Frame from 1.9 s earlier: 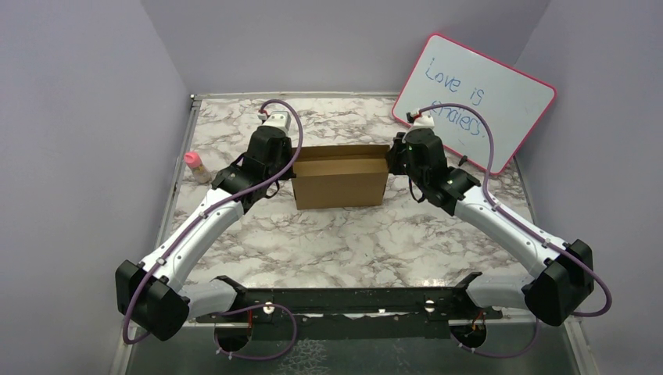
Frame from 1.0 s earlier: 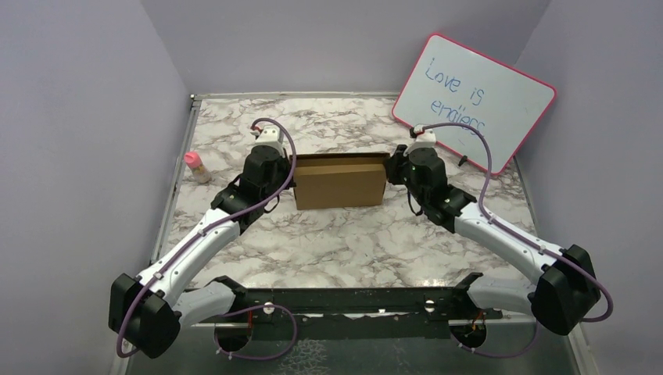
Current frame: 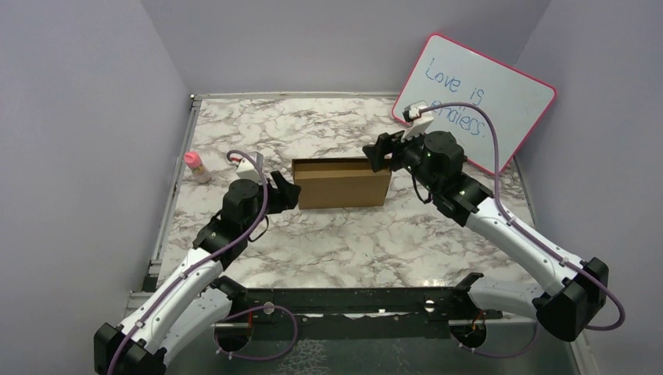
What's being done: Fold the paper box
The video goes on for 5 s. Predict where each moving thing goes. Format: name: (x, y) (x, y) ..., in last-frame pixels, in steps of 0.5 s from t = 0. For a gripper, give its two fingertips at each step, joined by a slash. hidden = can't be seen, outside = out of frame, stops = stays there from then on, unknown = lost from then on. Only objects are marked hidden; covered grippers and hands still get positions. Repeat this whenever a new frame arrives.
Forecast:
brown cardboard box: (341, 182) (341, 183) (340, 185) (339, 191) (340, 194) (340, 201) stops
robot's left gripper: (280, 189)/(298, 186) (284, 197)/(297, 194) (289, 193)/(300, 191) (293, 193)/(301, 191) (289, 197)/(298, 194) (273, 212)/(281, 207) (281, 204)/(291, 192) (288, 195)/(297, 184) (292, 191)/(301, 181) (296, 188)/(305, 179) (301, 178)/(310, 169)
robot's right gripper: (364, 147)/(389, 138) (332, 141)/(349, 129) (321, 156)/(334, 145) (325, 171)/(337, 160) (327, 165)/(343, 150) (334, 163)/(354, 151) (349, 164)/(369, 159) (345, 172)/(362, 168) (343, 174)/(358, 171) (344, 173)/(357, 172) (346, 170)/(359, 170)

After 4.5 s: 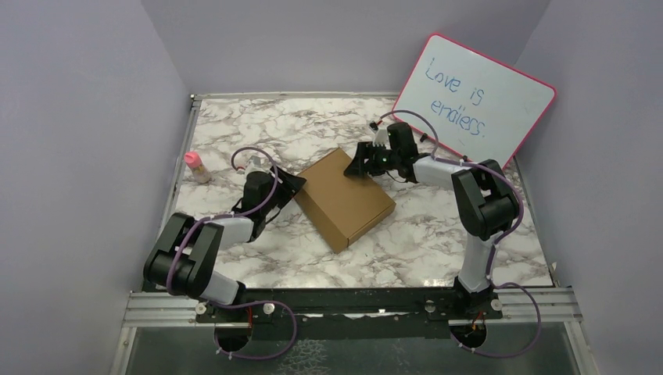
brown cardboard box: (343, 200) (344, 198) (344, 195) (345, 194) (345, 194) (345, 184) (343, 175) stops
robot's left gripper: (296, 189)/(305, 179) (301, 178)/(310, 169) (302, 174)/(313, 164) (313, 206)/(326, 199) (324, 226)/(337, 220) (326, 212)/(339, 206) (314, 194)/(328, 186) (306, 199)/(321, 192) (312, 207)/(327, 200) (318, 207)/(330, 198) (318, 204)/(330, 195)
robot's right gripper: (344, 173)/(357, 172) (346, 170)/(359, 170) (352, 169)/(368, 170) (370, 187)/(388, 187) (374, 204)/(390, 204) (370, 198)/(385, 200) (363, 194)/(378, 197) stops

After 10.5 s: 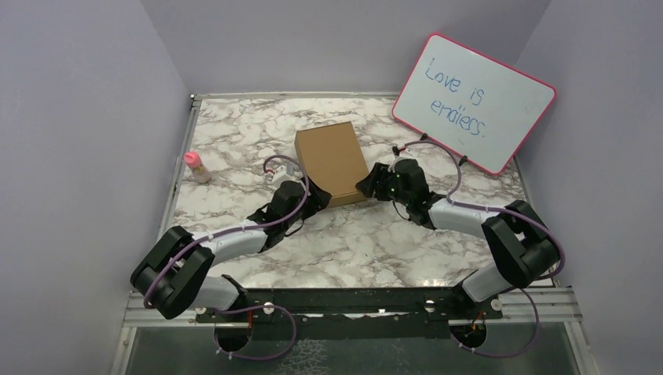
brown cardboard box: (333, 166) (333, 173) (330, 178) (330, 178) (329, 177) (330, 177) (336, 180) (342, 183) stops
robot's left gripper: (317, 202)/(331, 194) (325, 214)/(341, 207) (288, 189)/(304, 179) (275, 172)/(288, 155) (282, 168)/(294, 152) (288, 161)/(299, 148) (307, 185)/(321, 174) (296, 196)/(309, 186) (289, 197)/(302, 185) (293, 193)/(305, 182) (293, 187)/(305, 179)
robot's right gripper: (356, 186)/(368, 187) (355, 188)/(375, 185) (351, 179)/(374, 169) (339, 153)/(360, 146) (332, 153)/(350, 149) (332, 157)/(345, 154) (337, 156)/(350, 150) (331, 159)/(346, 149) (328, 158)/(342, 148) (327, 162)/(337, 154) (328, 164)/(337, 155)

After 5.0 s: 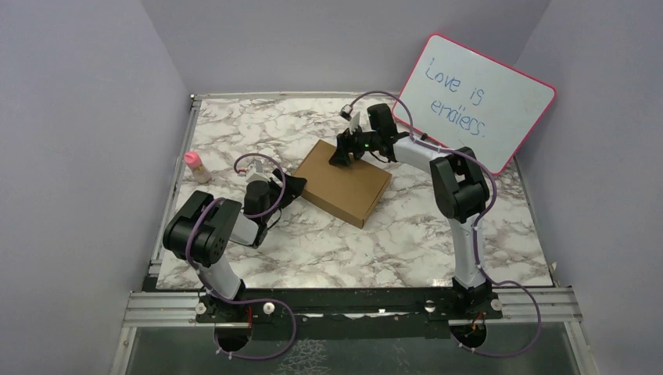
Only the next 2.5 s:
robot's left gripper: (293, 187)/(305, 178) (292, 186)/(305, 178) (284, 182)/(299, 172) (260, 179)/(279, 164) (221, 166)/(251, 159) (202, 174)/(235, 166)
robot's right gripper: (328, 164)/(337, 155) (328, 163)/(338, 153) (341, 155)/(358, 147) (374, 158)/(400, 152) (419, 158)/(450, 159) (424, 158)/(455, 159)

